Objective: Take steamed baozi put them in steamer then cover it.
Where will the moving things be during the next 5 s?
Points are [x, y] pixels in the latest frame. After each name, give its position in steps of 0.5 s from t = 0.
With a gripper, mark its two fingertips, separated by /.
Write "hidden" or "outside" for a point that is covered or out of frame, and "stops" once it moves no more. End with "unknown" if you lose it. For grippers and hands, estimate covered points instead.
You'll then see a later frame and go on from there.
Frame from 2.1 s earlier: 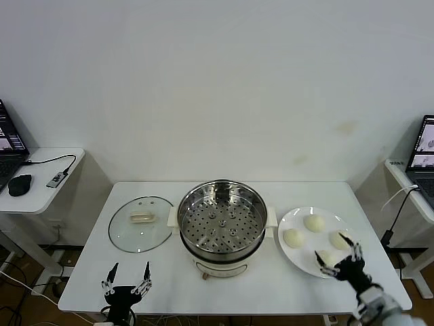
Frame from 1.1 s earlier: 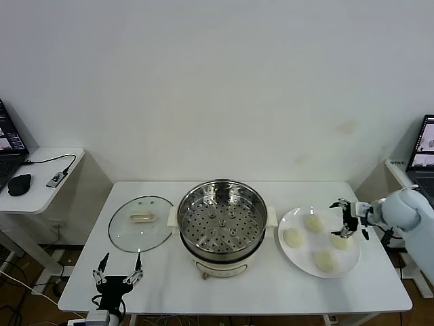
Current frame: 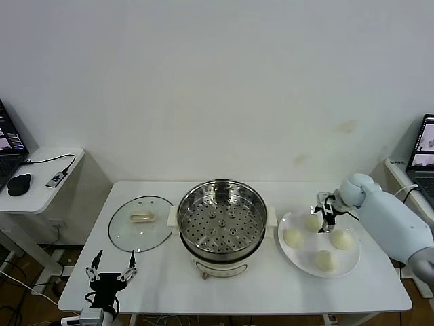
white baozi: [314, 223] [313, 222] [316, 216] [311, 185] [261, 179] [227, 190] [221, 197] [219, 200] stops
robot's left gripper: [103, 250]/[134, 250] [102, 249]/[133, 249] [105, 249]/[136, 249] [108, 247]/[139, 249] [104, 250]/[135, 250] [99, 250]/[131, 249] [98, 248]/[130, 247] [99, 248]/[130, 247] [97, 246]/[129, 246] [97, 241]/[129, 241] [95, 243]/[127, 243]
robot's right gripper: [317, 214]/[320, 232] [315, 215]/[318, 230] [319, 203]/[321, 218] [297, 167]/[301, 183] [243, 167]/[251, 183] [219, 188]/[232, 200] [213, 196]/[228, 203] [211, 191]/[234, 201] [243, 171]/[260, 192] [303, 184]/[313, 210] [316, 212]/[324, 237]

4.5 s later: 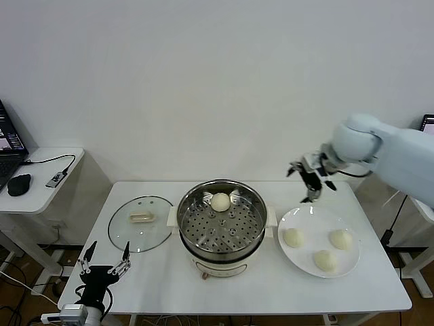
white baozi: [294, 238] [294, 238] [294, 238] [294, 238] [294, 238] [298, 233] [286, 209] [270, 181] [229, 197] [206, 214] [200, 219]
robot's right gripper: [303, 184]/[313, 210] [316, 212]/[324, 237] [306, 225]/[313, 249] [296, 226]/[302, 250] [293, 229]/[298, 248] [300, 226]/[303, 241] [302, 190]/[304, 206] [260, 175]/[262, 192] [223, 195]/[224, 212] [205, 209]/[207, 226] [201, 209]/[204, 227]

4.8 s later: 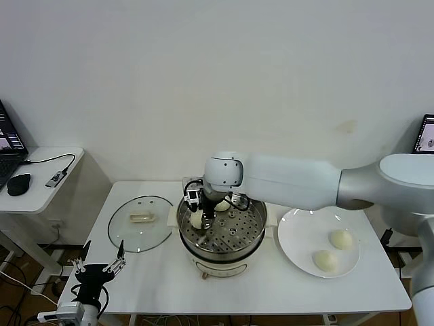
white baozi: [325, 260] [325, 260] [325, 260] [325, 260] [325, 260] [325, 260] [325, 260] [325, 259] [305, 235] [280, 206] [253, 188]
robot's right gripper: [201, 211]/[203, 227] [201, 200]/[205, 224] [231, 187]/[237, 212] [291, 197]/[300, 223] [322, 225]/[331, 251] [328, 244]/[337, 270] [326, 249]/[334, 272] [324, 252]/[329, 269] [325, 231]/[330, 247] [297, 180]/[301, 197] [241, 185]/[250, 202]

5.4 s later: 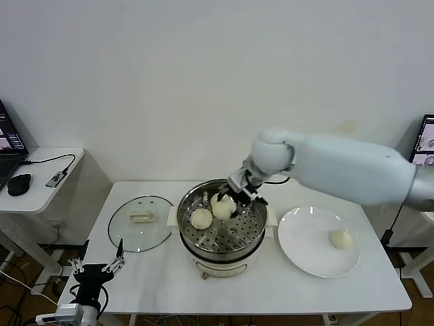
white baozi: [224, 209] [219, 226] [220, 230] [222, 234] stops
white baozi: [341, 239] [341, 239] [341, 239] [341, 239] [341, 239] [341, 239] [341, 239] [341, 239] [341, 239] [340, 232] [324, 221]
robot's left gripper: [90, 239]/[123, 238] [89, 240]/[122, 238] [89, 241]/[123, 239] [89, 239]/[122, 238] [90, 237]/[123, 236] [96, 236]/[128, 236] [96, 237]/[129, 238] [95, 238]/[127, 239] [95, 238]/[128, 239] [96, 238]/[128, 239] [100, 236]/[132, 237]
robot's right gripper: [217, 207]/[229, 221] [214, 223]/[230, 233] [217, 232]/[234, 240] [214, 221]/[239, 234] [242, 191]/[258, 213] [305, 193]/[312, 219] [337, 216]/[342, 241] [346, 226]/[351, 250] [342, 229]/[345, 249] [342, 229]/[344, 244] [324, 194]/[326, 210]

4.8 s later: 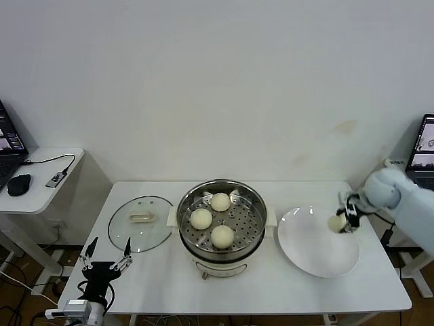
white baozi: [338, 223] [303, 217] [268, 212] [240, 208] [242, 211] [243, 214] stops
robot's left gripper: [98, 237]/[131, 237] [100, 236]/[132, 237] [99, 236]/[131, 236] [98, 236]/[130, 236] [98, 237]/[130, 237] [98, 237]/[130, 237] [102, 237]/[134, 237] [105, 238]/[137, 239] [97, 231]/[126, 241] [123, 223]/[135, 239] [138, 210]/[144, 226]
robot's right gripper: [337, 213]/[339, 229] [293, 174]/[294, 192] [249, 185]/[250, 203] [243, 203]/[244, 220] [245, 204]/[247, 225] [243, 188]/[242, 213] [246, 171]/[235, 195] [269, 164]/[248, 184] [334, 196]/[305, 204] [398, 240]/[363, 238] [416, 264]/[379, 258]

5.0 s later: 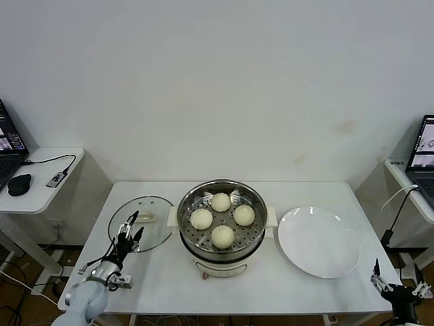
glass lid with cream handle: [142, 224] [142, 224] [142, 224] [142, 224] [142, 224] [139, 224] [124, 222] [102, 217] [123, 201] [171, 201] [198, 202]
robot's left gripper: [138, 210]/[144, 226] [139, 200]/[143, 216] [141, 196]/[144, 212] [140, 193]/[143, 209] [142, 192]/[145, 207] [143, 200]/[144, 205] [130, 201]/[130, 202] [94, 191]/[95, 192] [121, 170]/[122, 172] [171, 171]/[172, 173] [200, 173]/[200, 174]
robot's right gripper: [416, 264]/[379, 258] [416, 269]/[379, 263] [414, 273]/[377, 268] [409, 274]/[373, 269] [406, 274]/[370, 270] [404, 274]/[369, 270] [399, 271]/[364, 268] [391, 269]/[357, 267] [379, 265]/[345, 265] [365, 261]/[333, 262] [352, 260]/[323, 262]

